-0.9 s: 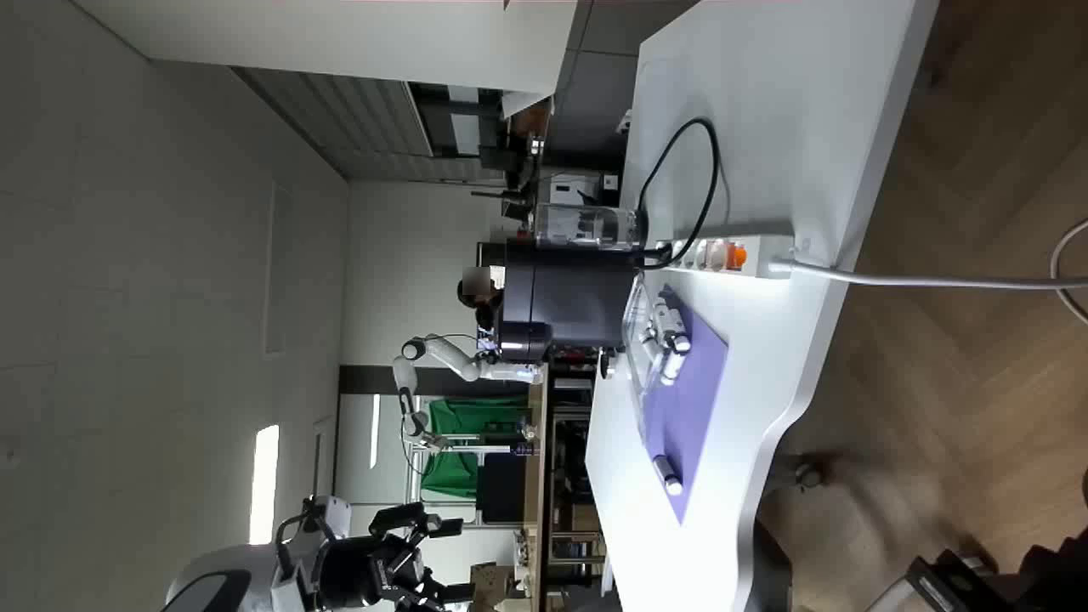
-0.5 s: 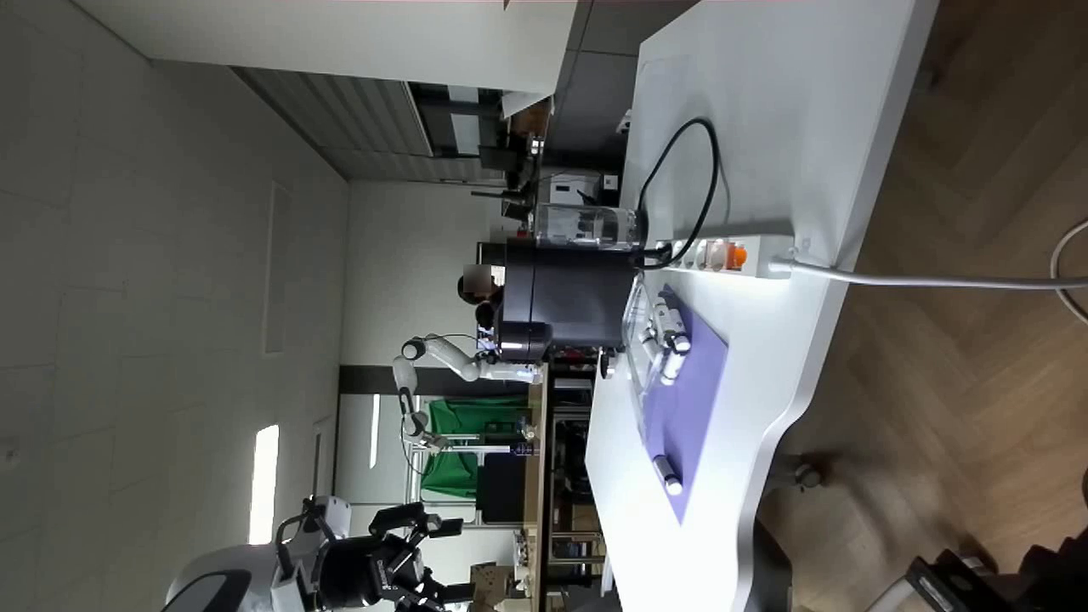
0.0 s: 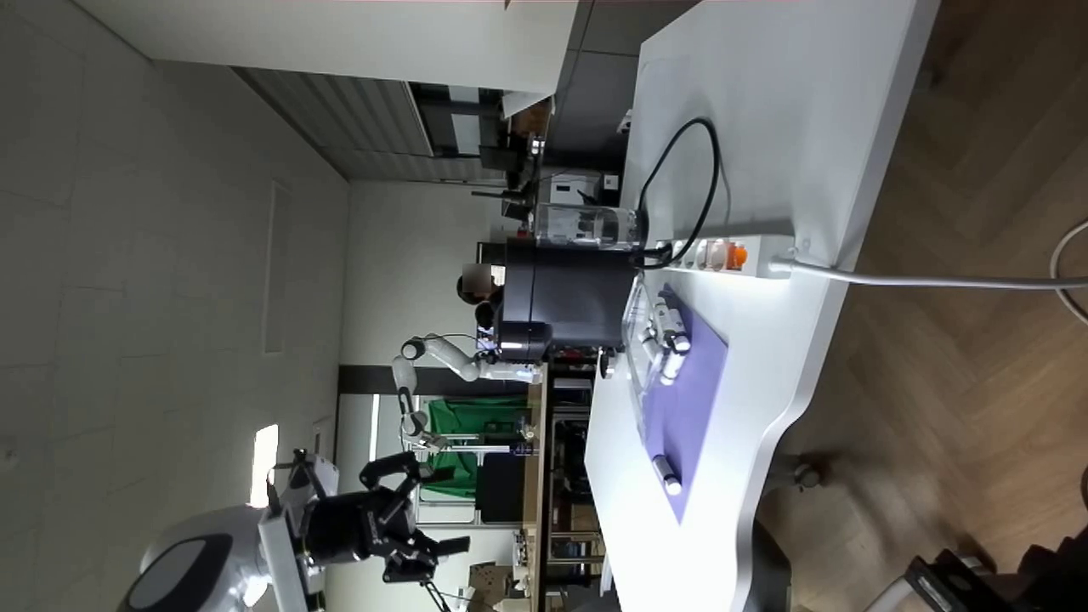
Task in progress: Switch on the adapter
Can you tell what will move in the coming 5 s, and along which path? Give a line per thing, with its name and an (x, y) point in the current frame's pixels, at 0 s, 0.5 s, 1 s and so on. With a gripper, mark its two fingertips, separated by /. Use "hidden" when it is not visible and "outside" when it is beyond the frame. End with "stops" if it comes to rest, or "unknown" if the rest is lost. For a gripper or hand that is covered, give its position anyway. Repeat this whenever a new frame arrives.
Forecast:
gripper: (455, 473)/(468, 539) (474, 358)/(483, 409) (522, 314)/(523, 326) (549, 295)/(549, 296) (552, 296)/(552, 297) (634, 271)/(634, 272) (700, 251)/(700, 252) (708, 240)/(708, 240) (731, 246)/(731, 247) (737, 246)/(737, 246) (741, 245)/(740, 246)

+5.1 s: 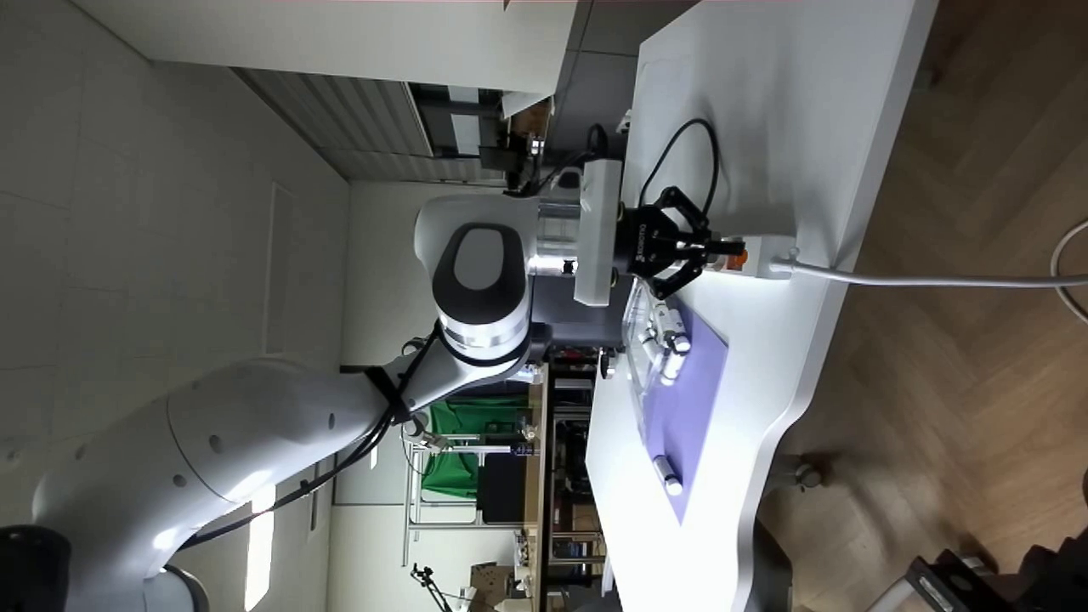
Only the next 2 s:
gripper: (741, 245)/(741, 246) (742, 245)/(742, 246) (745, 243)/(745, 244) (662, 250)/(662, 250) (572, 231)/(569, 264)

